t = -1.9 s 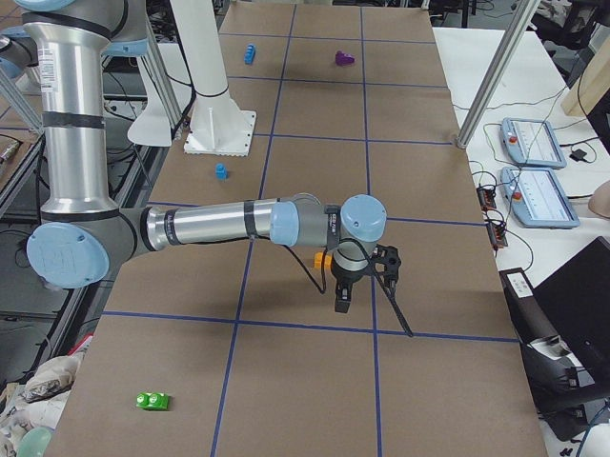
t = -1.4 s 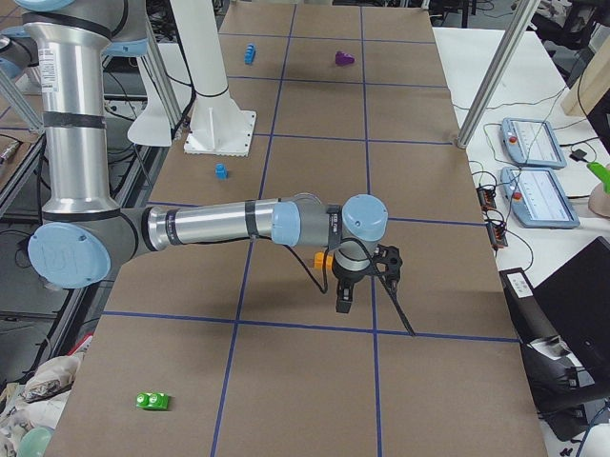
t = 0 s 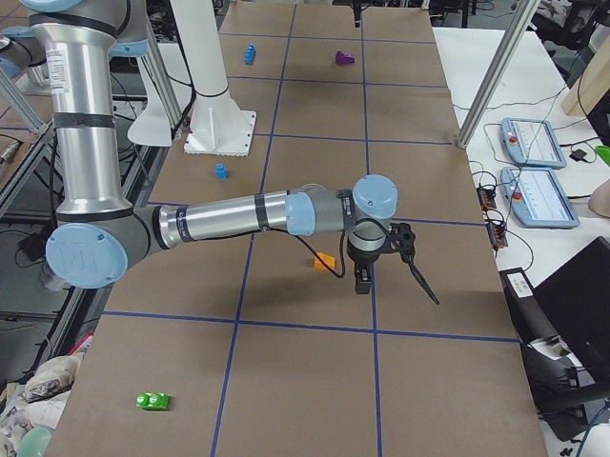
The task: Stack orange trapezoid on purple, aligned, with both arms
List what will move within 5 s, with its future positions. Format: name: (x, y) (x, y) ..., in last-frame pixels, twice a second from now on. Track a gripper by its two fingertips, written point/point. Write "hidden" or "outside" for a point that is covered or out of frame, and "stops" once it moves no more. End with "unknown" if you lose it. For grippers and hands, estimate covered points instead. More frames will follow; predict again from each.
purple trapezoid block: (344, 59) (344, 59) (344, 59) (344, 59) (344, 59) (344, 59) (344, 60) (345, 66) (346, 79) (348, 92) (346, 106)
robot's left gripper: (354, 22)/(354, 31) (349, 40)/(352, 49) (346, 50)/(349, 60) (343, 53)/(346, 64) (341, 55)/(344, 65) (341, 58)/(343, 66) (341, 61)/(342, 66) (342, 61)/(342, 64) (354, 66)/(355, 70) (347, 93)/(346, 97) (339, 122)/(338, 127)

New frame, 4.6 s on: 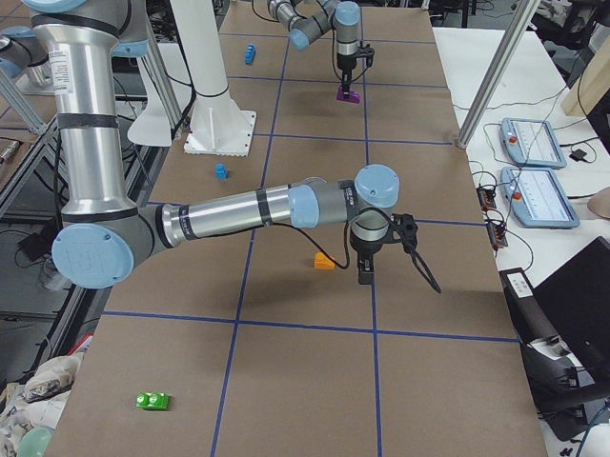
orange trapezoid block: (324, 261) (324, 261) (324, 261) (324, 261) (324, 261) (324, 261) (324, 261) (324, 261) (325, 258) (337, 232) (348, 206)
purple trapezoid block: (348, 95) (345, 110) (342, 125) (339, 135) (339, 135) (339, 135) (339, 135) (339, 135) (339, 135) hidden hidden
robot's left gripper: (345, 100)/(344, 104) (338, 128)/(337, 133) (337, 136)/(336, 142) (343, 126)/(342, 139) (359, 97)/(360, 109) (359, 72)/(359, 84) (359, 70)/(358, 82) stops
robot's right gripper: (361, 249)/(363, 280) (362, 247)/(365, 278) (362, 243)/(365, 274) (362, 240)/(365, 271) (359, 215)/(358, 242) (333, 226)/(330, 250) (324, 241)/(320, 265) (324, 244)/(322, 267) (322, 249)/(320, 270) (321, 258)/(319, 267) (330, 236)/(329, 244)

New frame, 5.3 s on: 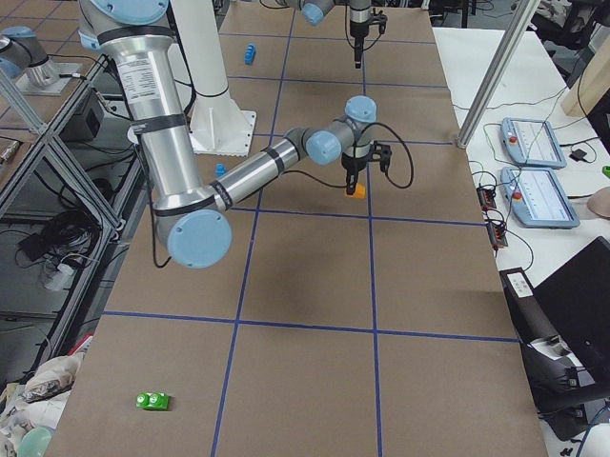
orange trapezoid block: (356, 190) (356, 134) (349, 116) (345, 112) (342, 118) (340, 123) (339, 125) stops
robot's left gripper: (357, 60)/(355, 72) (361, 41)/(358, 53) (364, 30)/(360, 42) stops
robot's right gripper: (349, 190)/(348, 198) (350, 129)/(349, 135) (345, 104)/(345, 109) (341, 111)/(340, 116) (339, 119)/(337, 124) (336, 122)/(334, 126) (336, 125)/(334, 129) (334, 127)/(333, 131) (335, 129)/(333, 133) (334, 132)/(333, 136) (338, 124)/(335, 134)

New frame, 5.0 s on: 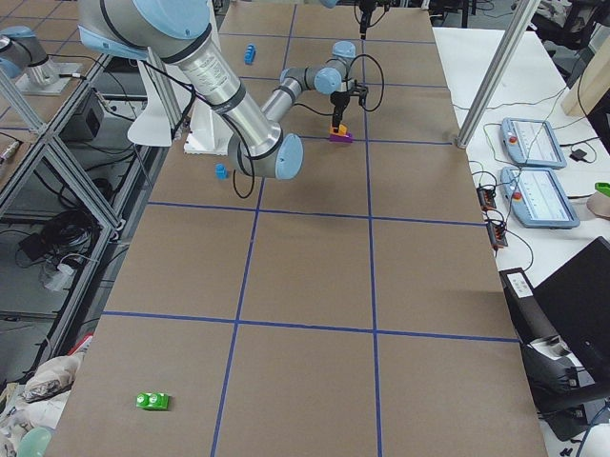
robot's left gripper: (364, 31)/(360, 43) (365, 30)/(361, 41) (365, 16)/(360, 26) (356, 1)/(351, 12) outside/(349, 8) outside/(343, 2) stops
robot's right gripper: (338, 123)/(335, 133) (351, 108)/(348, 122) (362, 145)/(364, 163) (363, 220)/(369, 245) (353, 258)/(354, 287) (353, 271)/(353, 302) (345, 277)/(344, 310) (344, 278)/(343, 311) (347, 279)/(346, 313) (343, 284)/(341, 319) (342, 285)/(339, 320)

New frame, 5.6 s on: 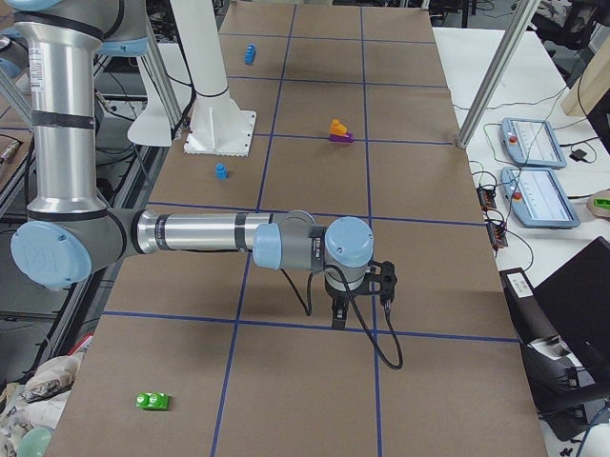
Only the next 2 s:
robot's right gripper: (341, 286)/(339, 321) (341, 285)/(338, 320) (340, 289)/(336, 324) (338, 298)/(331, 332) (338, 300)/(330, 334)

